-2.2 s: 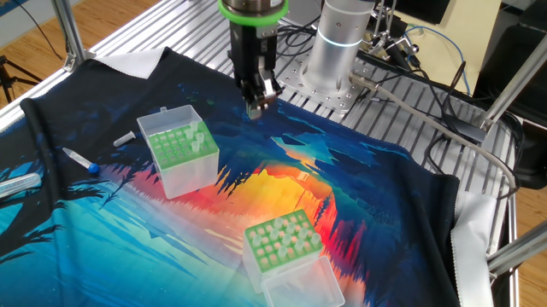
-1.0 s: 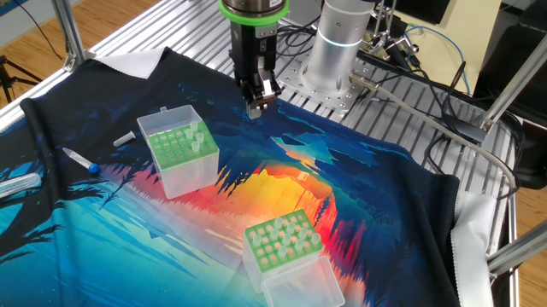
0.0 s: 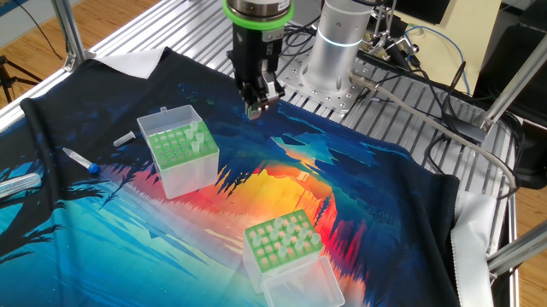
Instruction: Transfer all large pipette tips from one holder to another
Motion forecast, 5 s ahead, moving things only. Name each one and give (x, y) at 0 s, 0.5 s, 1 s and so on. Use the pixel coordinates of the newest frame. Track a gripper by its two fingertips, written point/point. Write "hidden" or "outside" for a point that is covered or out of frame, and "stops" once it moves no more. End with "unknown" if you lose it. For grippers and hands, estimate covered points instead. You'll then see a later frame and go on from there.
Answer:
gripper: (250, 112)/(250, 112) (251, 112)/(251, 112) (258, 138)/(256, 134) (264, 174)/(260, 165) (261, 210)/(256, 200) (259, 228)/(254, 218) (258, 236)/(254, 227) (258, 241)/(254, 232) (258, 241)/(254, 232) (258, 241)/(254, 233) (256, 236)/(256, 236)

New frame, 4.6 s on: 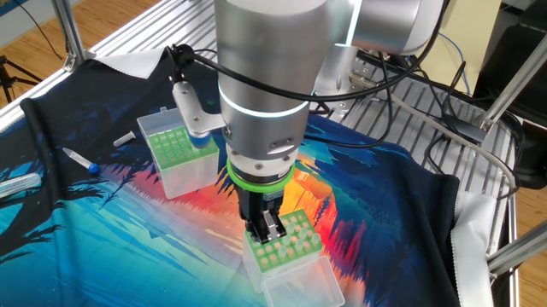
large clear pipette tip: (257, 251) (257, 251) (257, 251) (257, 251) (257, 251) (257, 251) (257, 251) (257, 251) (257, 251) (258, 247) (259, 234)
gripper: (257, 239)/(255, 234) (256, 236)/(256, 236) (257, 236)/(257, 236) (259, 242)/(255, 233) (262, 241)/(258, 232) (262, 244)/(258, 234) (261, 244)/(257, 235) (261, 244)/(257, 235) (259, 242)/(257, 237) (259, 232)/(257, 227) (263, 215)/(261, 210)

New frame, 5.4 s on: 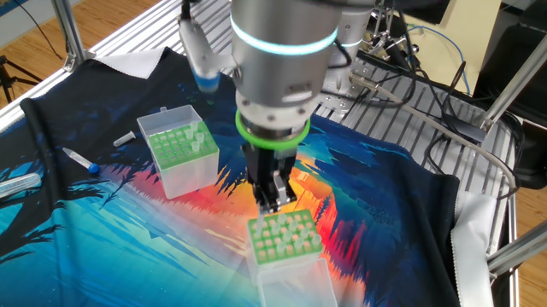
large clear pipette tip: (260, 223) (260, 210) (256, 201) (250, 198) (239, 194) (205, 196) (183, 193) (174, 188) (171, 184) stops
gripper: (263, 210)/(261, 205) (264, 194)/(261, 189) (258, 185)/(256, 180) (251, 180)/(249, 176) (242, 177)/(239, 172) (213, 177)/(209, 172) (182, 173)/(178, 169) (169, 167)/(165, 164) (170, 159)/(166, 156) stops

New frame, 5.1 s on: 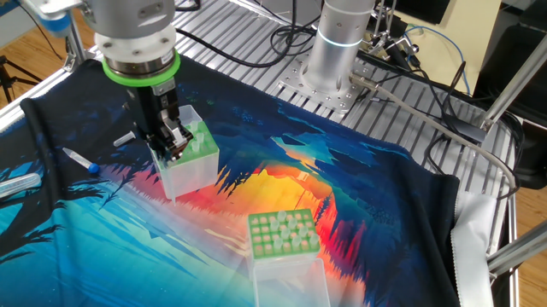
large clear pipette tip: (169, 181) (169, 180) (169, 173) (166, 142) (165, 104) (170, 99) (170, 102) stops
gripper: (166, 162)/(162, 158) (166, 161)/(163, 157) (165, 158)/(162, 154) (161, 121)/(158, 118) (163, 84)/(160, 81) (167, 79)/(164, 76) (166, 83)/(163, 80) stops

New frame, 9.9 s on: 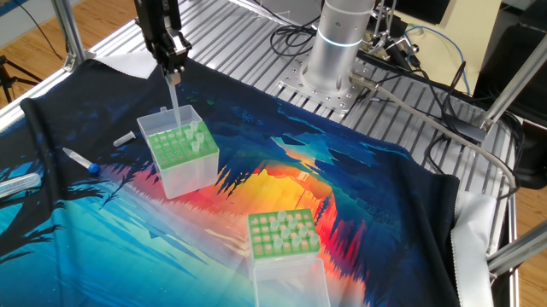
large clear pipette tip: (174, 101) (174, 101) (174, 103) (174, 106) (174, 108) (175, 118) (177, 128) (181, 148) stops
gripper: (171, 80)/(168, 78) (170, 79)/(168, 76) (169, 80)/(167, 77) (169, 82)/(166, 79) (170, 87)/(168, 84) (172, 97)/(169, 94) (173, 104)/(170, 101) (176, 106)/(171, 100) (192, 105)/(192, 105) (214, 117)/(214, 117) (222, 132)/(222, 132)

